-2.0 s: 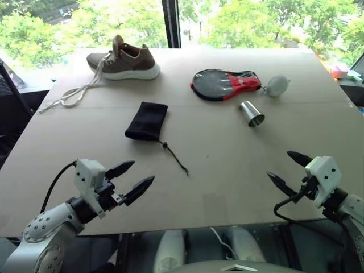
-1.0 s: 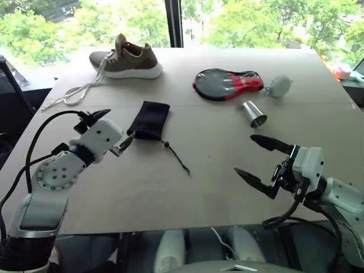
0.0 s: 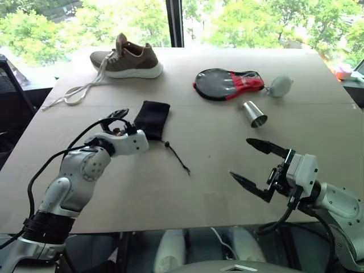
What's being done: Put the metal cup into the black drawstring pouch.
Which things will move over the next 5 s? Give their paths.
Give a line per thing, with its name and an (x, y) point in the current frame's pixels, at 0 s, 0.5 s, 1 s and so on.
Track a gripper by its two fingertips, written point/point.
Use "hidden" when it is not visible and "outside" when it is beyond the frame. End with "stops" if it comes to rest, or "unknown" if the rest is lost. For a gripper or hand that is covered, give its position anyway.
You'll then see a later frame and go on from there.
black drawstring pouch: (149, 121) (150, 120) (150, 119) (158, 122) (177, 131) (193, 128) (188, 122) (188, 119) stops
metal cup: (254, 114) (254, 114) (254, 114) (254, 114) (254, 114) (254, 114) (252, 112) (233, 117) (214, 122) (206, 125) hidden
left gripper: (129, 109)/(140, 131) (134, 115)/(142, 129) (140, 119)/(145, 126) (155, 125)/(157, 130) (183, 136)/(183, 141) (207, 129)/(206, 133) (200, 121)/(200, 126) (200, 118)/(199, 122) (199, 114)/(199, 119) (202, 116)/(202, 121) (203, 113)/(203, 118)
right gripper: (230, 172)/(246, 139) (229, 172)/(247, 140) (229, 171)/(247, 140) (233, 165)/(253, 138) (245, 151)/(266, 130) (251, 124)/(272, 113) (237, 115)/(260, 107) (222, 122)/(240, 113) (208, 128)/(220, 119) (203, 130)/(212, 122) (191, 126)/(197, 119)

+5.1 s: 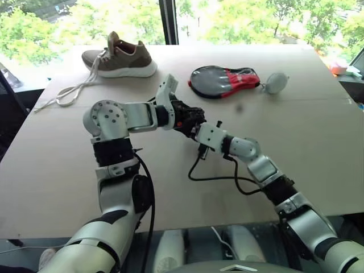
black drawstring pouch: (187, 118) (188, 126) (183, 133) (170, 133) (172, 127) (173, 129) (172, 129) (177, 131) (192, 131) (192, 131) (189, 132)
left gripper: (203, 112)/(203, 117) (208, 118)/(208, 122) (201, 120)/(201, 125) (184, 122)/(185, 126) (183, 115)/(184, 119) (177, 118)/(178, 123) (177, 119)/(178, 123) (182, 118)/(186, 123) (202, 104)/(217, 114) (216, 102)/(221, 107) (210, 109)/(216, 113)
right gripper: (188, 125)/(193, 119) (183, 132)/(187, 125) (177, 139)/(181, 133) (197, 138)/(204, 121) (184, 123)/(191, 113) (191, 125)/(197, 119) (188, 119)/(190, 115) (209, 106)/(211, 102) (221, 87)/(222, 84) (217, 85)/(219, 81) (228, 103)/(234, 96)

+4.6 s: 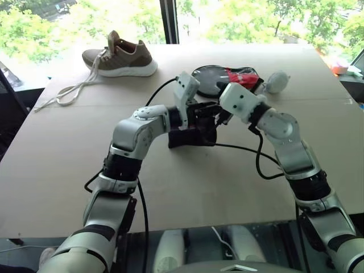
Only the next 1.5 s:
black drawstring pouch: (192, 131) (189, 132) (185, 132) (182, 133)
left gripper: (218, 104)/(222, 107) (208, 110)/(214, 115) (197, 117)/(207, 123) (176, 119)/(190, 124)
right gripper: (216, 86)/(218, 82) (231, 107)/(238, 100) (247, 128)/(258, 117) (260, 155)/(279, 138)

